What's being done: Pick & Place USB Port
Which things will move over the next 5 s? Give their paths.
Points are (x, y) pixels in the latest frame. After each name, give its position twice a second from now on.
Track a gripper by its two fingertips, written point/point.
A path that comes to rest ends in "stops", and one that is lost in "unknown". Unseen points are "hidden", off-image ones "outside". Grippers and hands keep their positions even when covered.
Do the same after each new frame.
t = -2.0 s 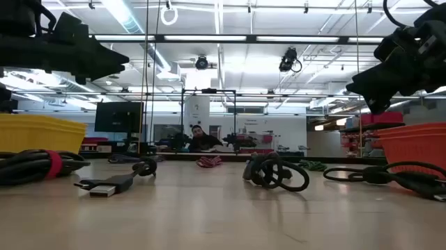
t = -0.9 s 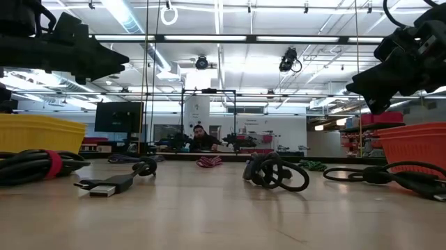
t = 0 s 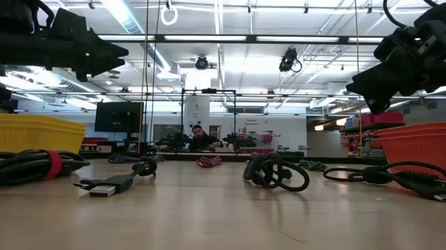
purple cord bundle: (136, 158) (136, 158) (136, 158) (136, 158) (136, 158) (136, 158) (136, 158) (136, 158) (140, 144) (149, 110) (158, 76)
robot's left gripper: (125, 61)/(129, 53) (125, 62)/(128, 52) (124, 62)/(128, 51) (126, 81)/(130, 69) (135, 70)/(144, 71) (135, 135)/(142, 136) (132, 148)/(140, 148) (129, 153)/(137, 154) (127, 163)/(134, 165) (131, 164)/(132, 164) (169, 105)/(169, 105)
robot's right gripper: (353, 81)/(348, 89) (353, 81)/(348, 88) (343, 41)/(339, 49) (346, 22)/(342, 30) (345, 21)/(341, 30) (347, 22)/(341, 31) (345, 28)/(340, 36) (346, 27)/(341, 35) (348, 25)/(342, 33) (347, 27)/(341, 35) (337, 53)/(334, 59)

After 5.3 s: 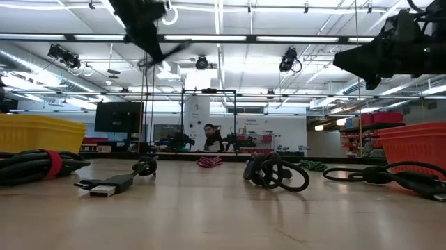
purple cord bundle: (163, 56) (167, 16) (200, 12) (201, 12) (202, 11) (203, 10) (203, 10) (208, 11) (241, 16) (281, 21) (322, 27)
robot's left gripper: (162, 56)/(162, 56) (173, 16)/(173, 16) (205, 12)/(205, 12) (208, 5)/(208, 5) (207, 4)/(207, 4) (207, 4)/(207, 4) (207, 3)/(207, 3) (214, 4)/(214, 4) (213, 6)/(213, 5) (212, 21)/(213, 12) (202, 59)/(205, 54)
robot's right gripper: (335, 58)/(333, 63) (338, 43)/(335, 50) (334, 8)/(330, 16) outside outside outside outside outside outside outside/(210, 1) (280, 24)/(280, 25)

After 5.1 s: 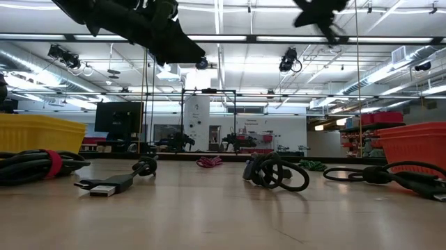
purple cord bundle: (330, 28) (364, 59) (398, 90) (417, 107) (416, 118) (412, 126) (407, 128) (406, 128) (406, 128) (406, 128) hidden
robot's right gripper: (298, 24)/(298, 25) (379, 65)/(379, 66) (443, 123)/(442, 123) (445, 131)/(444, 132) (438, 130)/(436, 131) (426, 127)/(421, 129) (417, 128)/(412, 129) (423, 118)/(416, 121) (338, 34)/(332, 46) (342, 75)/(332, 89) (375, 123)/(365, 134)

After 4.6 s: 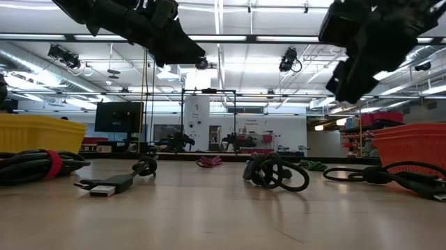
black tied USB cable: (389, 178) (389, 178) (389, 178) (388, 180) (386, 180) (378, 177) (378, 177) (376, 177) (370, 178) (363, 178) (363, 178)
robot's right gripper: (352, 86)/(342, 100) (381, 131)/(371, 141) (385, 164)/(375, 171) (380, 176)/(372, 181) (377, 182)/(369, 186) (407, 171)/(397, 178) (408, 151)/(399, 165) (408, 157)/(398, 171) (397, 163)/(388, 174) (389, 176)/(381, 185) (390, 177)/(381, 185)

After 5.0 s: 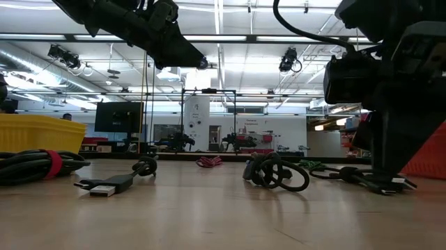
black tied USB cable: (363, 178) (360, 179) (363, 179) (355, 179) (345, 176) (338, 174) stops
robot's right gripper: (390, 177)/(381, 185) (384, 183)/(381, 187) (397, 179)/(389, 187) (377, 175)/(371, 184) (363, 171)/(359, 180) (350, 164)/(347, 170) (352, 141)/(347, 150) (348, 144)/(341, 156) (354, 157)/(347, 169) (356, 158)/(349, 169) (352, 174)/(347, 180)

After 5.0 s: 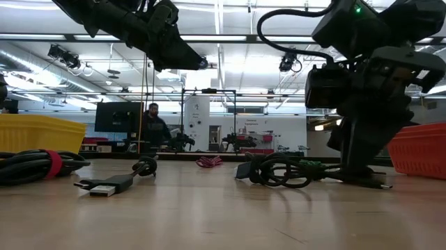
black tied USB cable: (336, 174) (330, 171) (263, 69) (248, 43) (235, 22) (231, 22) (225, 18) (220, 33) (169, 56) (106, 78) (43, 101)
robot's left gripper: (199, 67)/(202, 61) (199, 67)/(202, 61) (202, 61)/(205, 53) (213, 27)/(214, 16) (225, 26)/(227, 14) (225, 20)/(226, 7) (226, 9)/(226, 6) (225, 25)/(225, 24) (199, 47)/(199, 47) (129, 73)/(129, 73) (63, 105)/(64, 104)
robot's right gripper: (352, 174)/(347, 180) (345, 166)/(344, 166) (276, 68)/(276, 68) (258, 24)/(258, 24) (242, 26)/(242, 26) (238, 30)/(238, 30) (229, 28)/(229, 28) (230, 28)/(230, 31) (244, 43)/(244, 48) (256, 63)/(256, 67) (256, 65)/(257, 69)

